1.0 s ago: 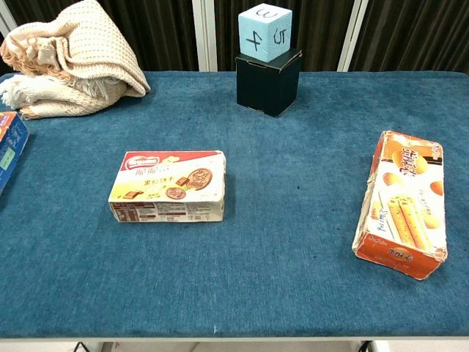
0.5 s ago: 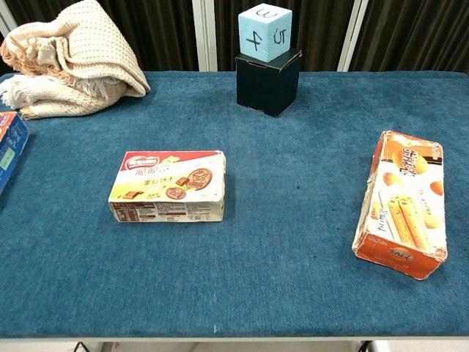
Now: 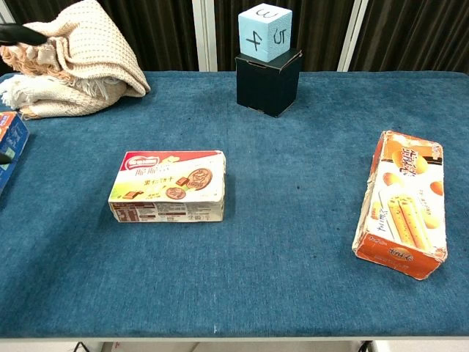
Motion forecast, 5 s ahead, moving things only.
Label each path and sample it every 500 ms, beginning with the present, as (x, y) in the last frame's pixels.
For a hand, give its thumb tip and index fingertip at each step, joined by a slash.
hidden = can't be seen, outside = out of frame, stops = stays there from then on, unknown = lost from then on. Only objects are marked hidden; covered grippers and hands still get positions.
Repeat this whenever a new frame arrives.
white, red and yellow cookie box: (169, 186) (169, 186) (169, 186) (169, 186) (169, 186) (188, 142) (208, 113) (204, 118) (197, 127) (179, 126) (173, 125)
left robot hand: (10, 160)/(46, 39) (125, 187)/(171, 93) (182, 211)/(216, 131) (186, 216)/(207, 146) (188, 218)/(206, 153) (209, 169)/(219, 102) (225, 123)/(219, 69) (216, 127)/(210, 78) (208, 136)/(200, 88) (189, 139)/(179, 81) (158, 133)/(169, 60)

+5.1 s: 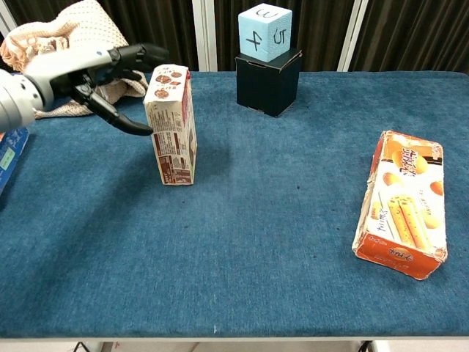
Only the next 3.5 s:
white, red and yellow cookie box: (172, 125) (173, 125) (174, 125) (187, 111) (213, 94) (223, 108) (217, 128) (207, 142)
left robot hand: (152, 131)/(168, 55) (155, 120)/(186, 43) (171, 122)/(200, 55) (184, 103)/(200, 55) (200, 80)/(205, 42) (206, 104)/(209, 61) (196, 126)/(202, 74) (174, 137)/(186, 65)

